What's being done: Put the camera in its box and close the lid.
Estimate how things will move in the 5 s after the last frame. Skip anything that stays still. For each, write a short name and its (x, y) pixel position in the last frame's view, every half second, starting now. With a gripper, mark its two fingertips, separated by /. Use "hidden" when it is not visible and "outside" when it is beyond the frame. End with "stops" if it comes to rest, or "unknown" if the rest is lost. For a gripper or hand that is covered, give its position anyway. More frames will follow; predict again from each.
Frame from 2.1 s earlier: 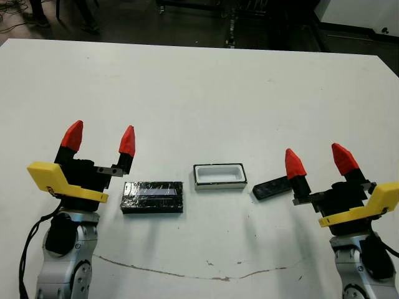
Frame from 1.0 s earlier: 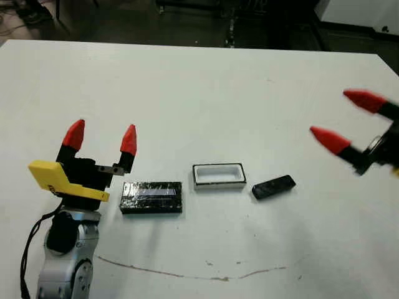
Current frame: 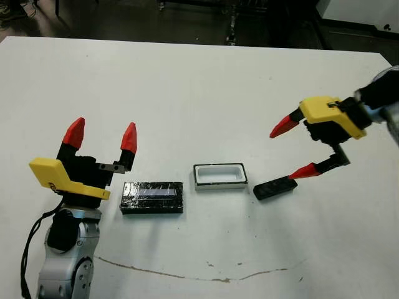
small black camera: (275, 188) (275, 188) (275, 188) (275, 188) (275, 188) (275, 188) (275, 188) (273, 186) (275, 176) (263, 159) (241, 140)
right gripper: (289, 178)/(271, 137) (280, 187)/(261, 148) (281, 199)/(259, 161) (281, 206)/(260, 167) (277, 207)/(257, 169) (274, 209)/(256, 171) (270, 207)/(257, 179) (264, 197)/(258, 179) (263, 183)/(261, 169) (250, 164)/(250, 151) (228, 144)/(229, 130)

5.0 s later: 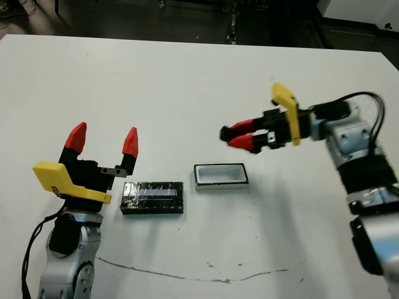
small black camera: (241, 140) (225, 153) (223, 162) (222, 167) (221, 169) (222, 171) (222, 172) stops
left gripper: (85, 123)/(135, 128) (85, 123)/(135, 128) (86, 123)/(136, 128) (86, 124)/(135, 128) (85, 125)/(135, 129) (85, 125)/(135, 129) (86, 125)/(136, 129) (87, 126)/(136, 130) (87, 127)/(137, 130) (87, 125)/(137, 131) (95, 118)/(142, 138)
right gripper: (228, 144)/(229, 130) (212, 156)/(214, 142) (209, 166)/(211, 151) (209, 172)/(210, 157) (209, 175)/(209, 160) (209, 177)/(210, 162) (211, 180)/(210, 164) (214, 184)/(211, 163) (219, 180)/(217, 148) (237, 157)/(241, 125) (290, 138)/(310, 127)

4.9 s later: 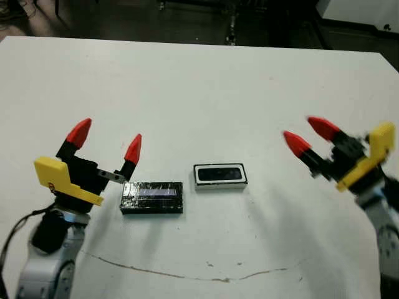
left gripper: (90, 119)/(140, 134) (113, 112)/(151, 153) (141, 119)/(144, 170) (162, 142)/(159, 187) (167, 154)/(167, 197) (166, 160)/(166, 203) (166, 167)/(166, 209) (166, 170)/(165, 211) (165, 173)/(164, 215) (166, 176)/(165, 214) (166, 180)/(169, 210)
right gripper: (284, 132)/(308, 118) (310, 162)/(319, 161) (306, 163)/(309, 161) (305, 163)/(308, 161) stops

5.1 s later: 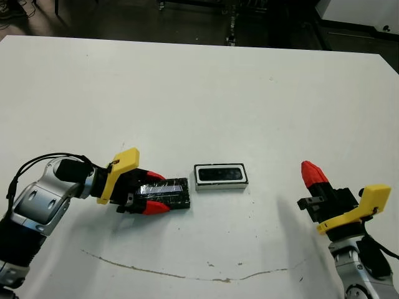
glossy black box lid: (159, 196) (160, 185) (170, 175) (182, 165) (191, 165) (198, 170) (201, 172) (206, 173) (212, 173) (221, 173) (226, 174)
left gripper: (166, 181)/(170, 209) (164, 169)/(172, 197) (173, 160)/(182, 185) (183, 151)/(195, 174) (192, 151)/(203, 173) (199, 157)/(209, 180) (203, 158)/(212, 182) (208, 159)/(217, 185) (213, 160)/(221, 186) (221, 160)/(230, 185) (226, 161)/(234, 187)

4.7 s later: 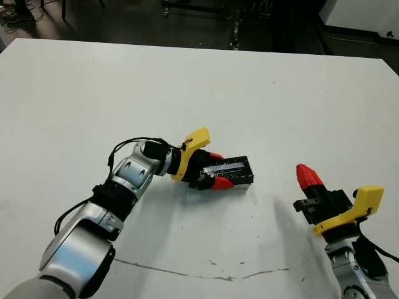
left gripper: (225, 159)/(234, 185) (227, 162)/(234, 188) (231, 164)/(236, 191) (229, 154)/(236, 191) (220, 153)/(227, 191) (188, 134)/(203, 168) (157, 115)/(179, 146) (180, 111)/(201, 133) (217, 140)/(225, 149) (225, 157)/(226, 161) (223, 167)/(225, 170)

